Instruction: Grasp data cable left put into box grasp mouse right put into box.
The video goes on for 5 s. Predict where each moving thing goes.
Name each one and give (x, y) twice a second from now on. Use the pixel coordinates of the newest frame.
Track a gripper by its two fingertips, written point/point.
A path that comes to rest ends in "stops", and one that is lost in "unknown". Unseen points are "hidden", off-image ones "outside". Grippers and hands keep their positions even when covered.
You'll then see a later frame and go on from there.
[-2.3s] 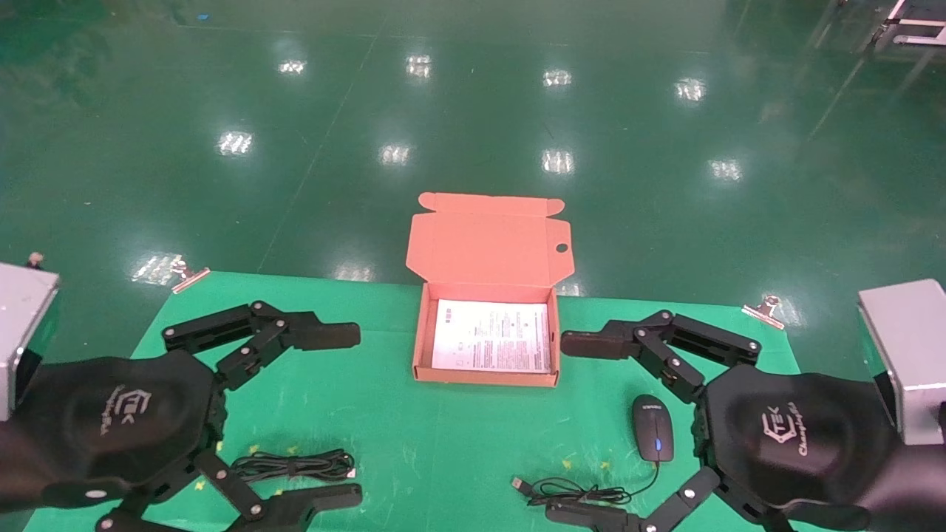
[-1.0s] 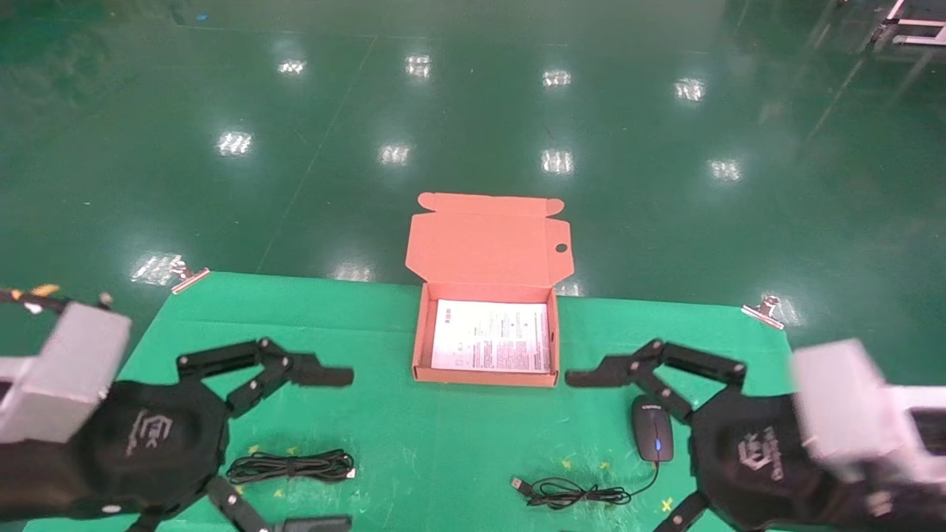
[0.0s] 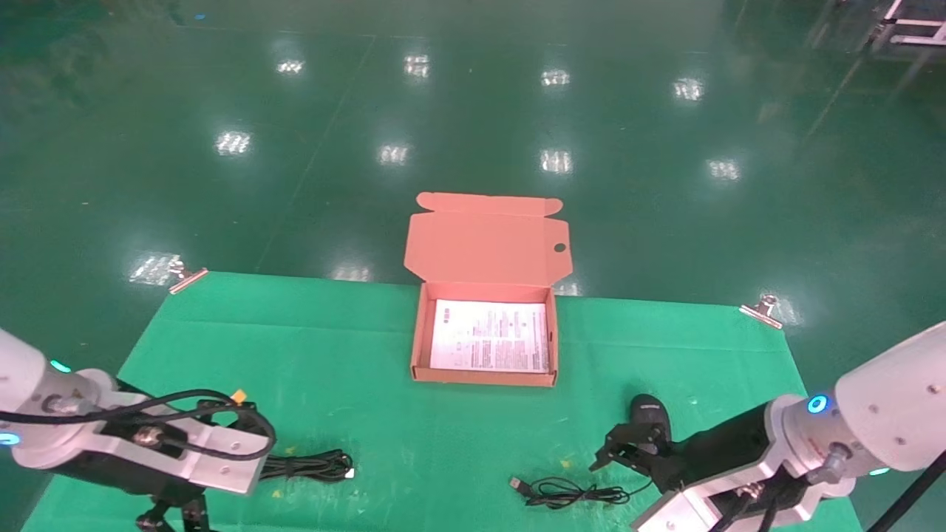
black coiled data cable: (293, 465) (293, 465) (293, 465) (293, 465) (293, 465) (293, 465) (293, 466) (295, 467) (305, 416) (328, 286) (352, 155)
black wired mouse: (652, 429) (652, 429) (652, 429) (652, 429) (652, 429) (652, 429) (652, 429) (652, 429) (628, 387) (567, 283) (507, 179)
robot's left gripper: outside/(274, 470) outside/(279, 468) (275, 525)/(284, 461) (277, 514)/(283, 454) (274, 512)/(280, 453) (276, 507)/(280, 456) (279, 498)/(282, 467) (281, 489)/(282, 476) (275, 428)/(275, 421) (295, 269)/(294, 262) (328, 164)/(328, 156)
robot's right gripper: outside/(604, 481) (654, 516)/(617, 455) (628, 519)/(602, 458) (613, 525)/(593, 464) (611, 531)/(593, 470) (609, 527)/(594, 475) (604, 518)/(595, 484) (600, 507)/(597, 494) (627, 418)/(626, 413) (604, 195)/(605, 191) (497, 61)/(498, 55)

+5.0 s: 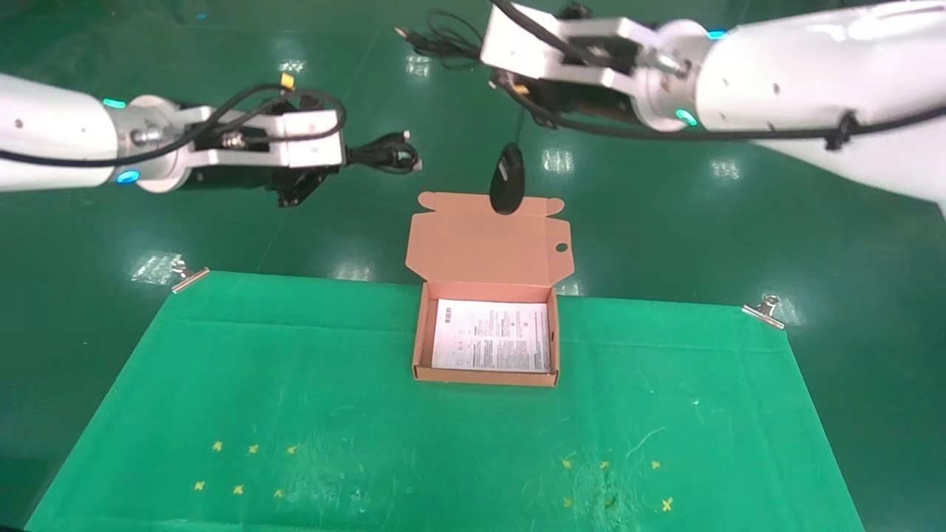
black coiled data cable: (352, 155) (334, 166) (317, 177) (301, 190) (288, 201) (288, 201) (288, 201) (290, 202) (336, 226) (412, 270) (479, 313)
black wired mouse: (507, 179) (498, 192) (488, 204) (476, 245) (463, 294) (453, 343) (450, 349) (452, 353) (458, 354) stops
robot's left gripper: (328, 164)/(328, 156) (320, 148)/(319, 141) (287, 193)/(286, 186) (264, 213)/(264, 207) (264, 214)/(263, 208) (264, 214)/(263, 208) (264, 214)/(263, 208) (265, 215)/(265, 209) (315, 240)/(315, 234) (402, 282)/(402, 277) (454, 318)/(454, 313)
robot's right gripper: (497, 61)/(498, 55) (464, 37)/(465, 32) (460, 122)/(461, 117) (447, 190)/(448, 186) (436, 243)/(437, 239) (424, 276)/(425, 273) (455, 302)/(456, 299) (477, 318)/(478, 315) (502, 311)/(506, 301) (570, 290)/(583, 261) (613, 292)/(634, 245)

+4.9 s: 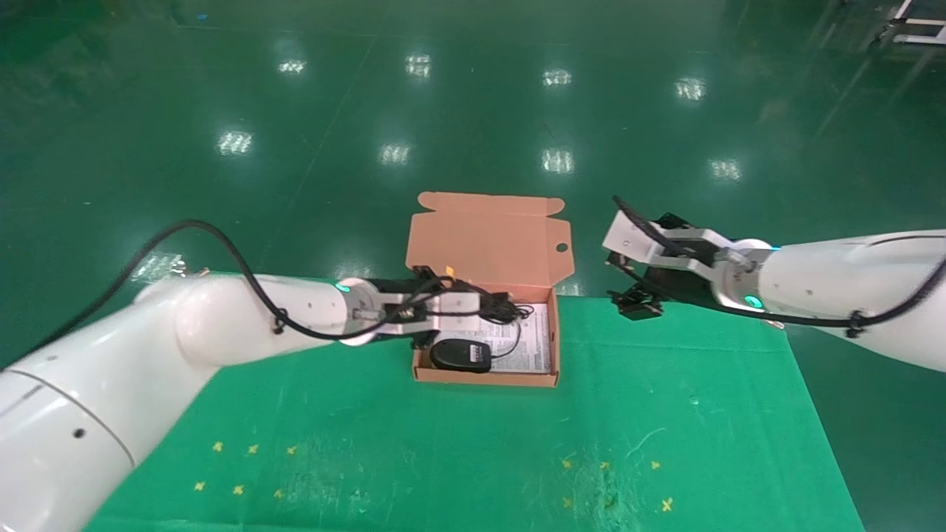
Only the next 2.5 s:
black coiled data cable: (473, 306) (488, 323) (496, 331) (495, 337) (492, 344) (492, 344)
robot's left gripper: (447, 312)/(447, 307) (470, 331)/(471, 326) (479, 334)/(480, 328) (476, 330)/(477, 319) (466, 229)/(464, 199) (459, 248)/(445, 198)
robot's right gripper: (607, 291)/(626, 247) (632, 291)/(655, 237) (641, 288)/(666, 233) (641, 285)/(665, 230) (642, 184)/(671, 120) (629, 223)/(658, 164)

